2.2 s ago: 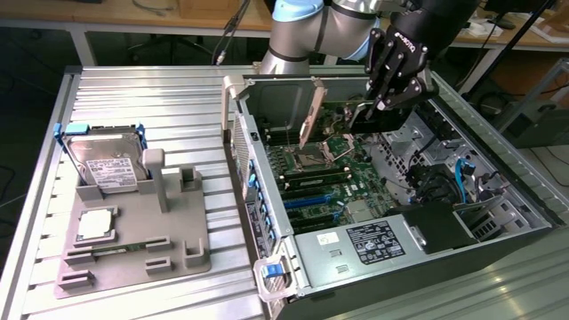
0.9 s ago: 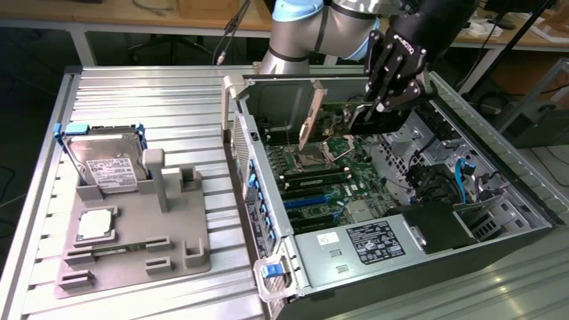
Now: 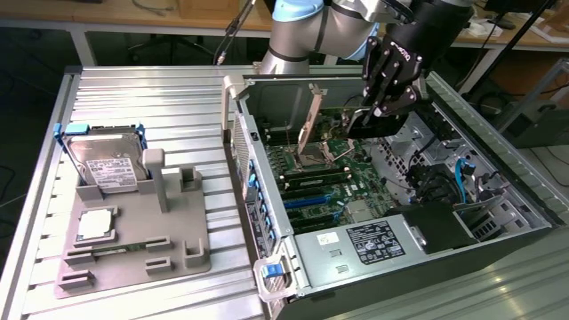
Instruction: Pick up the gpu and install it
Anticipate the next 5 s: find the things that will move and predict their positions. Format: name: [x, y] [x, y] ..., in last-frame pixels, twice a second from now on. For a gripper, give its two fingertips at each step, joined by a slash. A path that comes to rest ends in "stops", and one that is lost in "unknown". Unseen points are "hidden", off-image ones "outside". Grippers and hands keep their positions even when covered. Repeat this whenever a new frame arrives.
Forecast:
graphics card: [354, 123] [353, 124] [352, 126] [352, 127] [352, 127] [351, 128] [351, 129] stops
gripper: [364, 113]/[369, 121] [363, 114]/[368, 122] [363, 115]/[368, 123] [363, 116]/[367, 124] [362, 117]/[367, 125] [362, 119]/[366, 127] [361, 120]/[365, 128] stops

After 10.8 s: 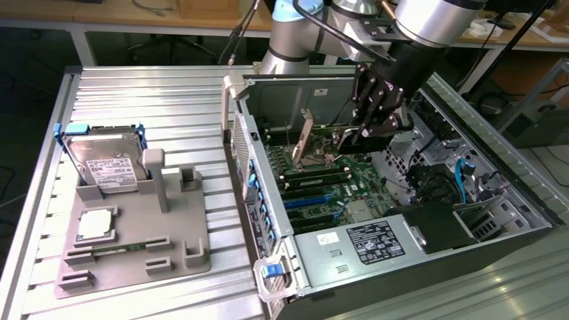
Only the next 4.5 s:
graphics card: [343, 142] [341, 147] [338, 151] [336, 156] [333, 160] [330, 165] [327, 170] [323, 174] [317, 179] [311, 184]
gripper: [354, 131]/[358, 140] [352, 136]/[356, 144] [350, 140]/[354, 148] [348, 145]/[352, 153] [345, 150]/[349, 158] [345, 154]/[349, 162] [343, 159]/[346, 167] [335, 164]/[339, 173] [325, 173]/[328, 181] [321, 177]/[324, 185]

